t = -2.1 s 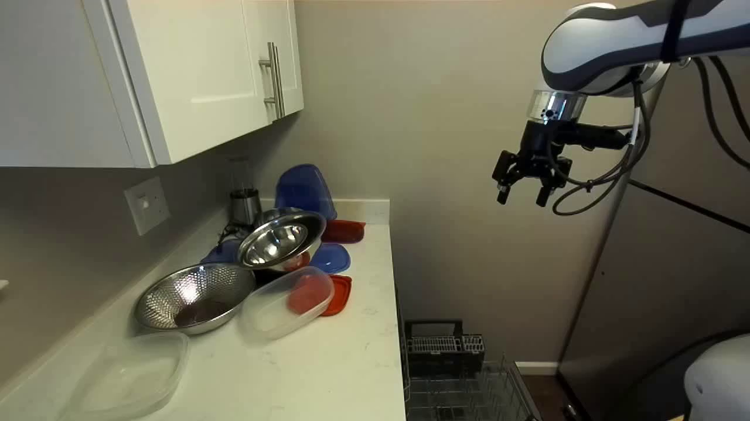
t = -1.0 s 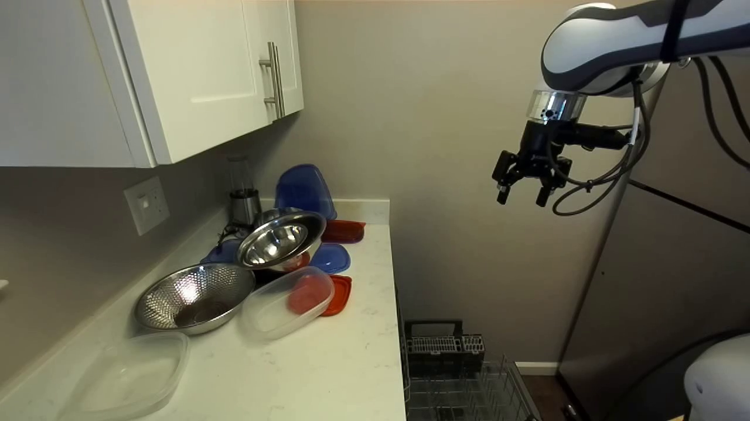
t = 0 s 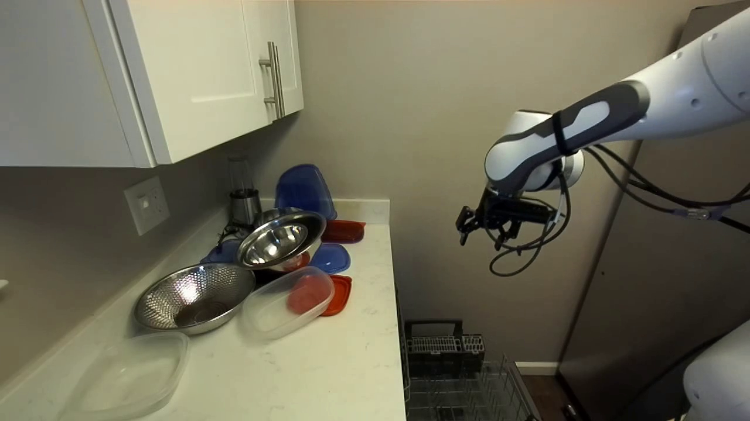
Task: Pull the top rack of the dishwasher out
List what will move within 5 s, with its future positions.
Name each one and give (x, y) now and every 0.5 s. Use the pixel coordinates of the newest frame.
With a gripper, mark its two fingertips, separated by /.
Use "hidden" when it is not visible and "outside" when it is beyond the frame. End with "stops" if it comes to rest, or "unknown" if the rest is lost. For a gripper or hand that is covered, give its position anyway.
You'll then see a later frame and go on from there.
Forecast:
gripper: (495, 248)/(464, 243) (480, 279)/(451, 274) (465, 288)/(438, 283) (451, 290)/(425, 285) (451, 292)/(426, 288) (451, 292)/(426, 288) (449, 309)/(424, 306) (441, 317)/(417, 314) (430, 306)/(406, 303) (425, 321)/(401, 316) (422, 329)/(400, 323)

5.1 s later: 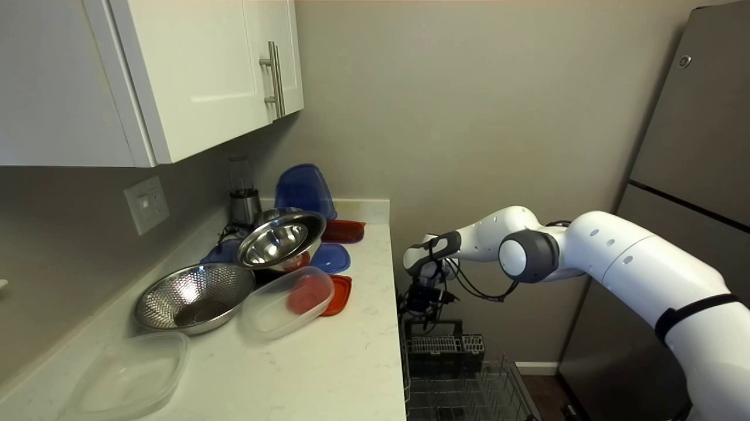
grey wire dishwasher rack with containers: (345, 355) (350, 355) (350, 355) (343, 355) (343, 355) (344, 355) (346, 355) (356, 355) (372, 355) (393, 355) (417, 355)
gripper: (422, 328)/(400, 323) (434, 320)/(412, 314) (431, 328)/(409, 320) (423, 320)/(401, 311) (414, 326)/(392, 316) (418, 328)/(396, 320) (419, 328)/(398, 320) (430, 329)/(408, 322) (443, 327)/(421, 321) (464, 325)/(442, 319) (487, 326)/(464, 319)

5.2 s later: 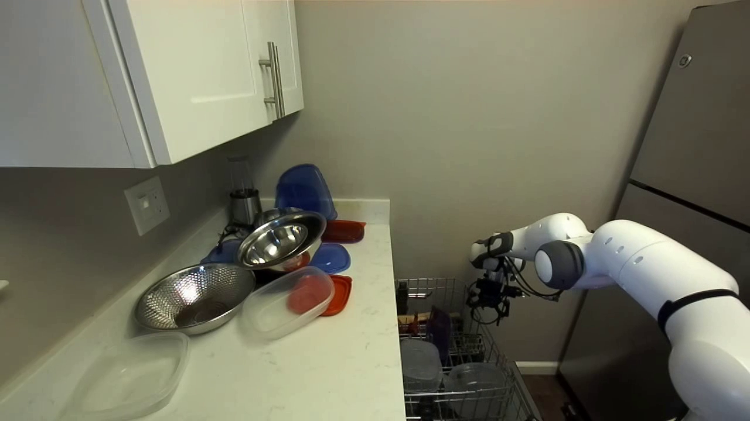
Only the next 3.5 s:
grey wire dishwasher rack with containers: (427, 355) (442, 356) (454, 357) stops
gripper: (497, 326)/(474, 319) (511, 327)/(488, 319) (520, 327)/(497, 319) (522, 327)/(498, 318) (498, 310)/(475, 303) (488, 299)/(465, 294) stops

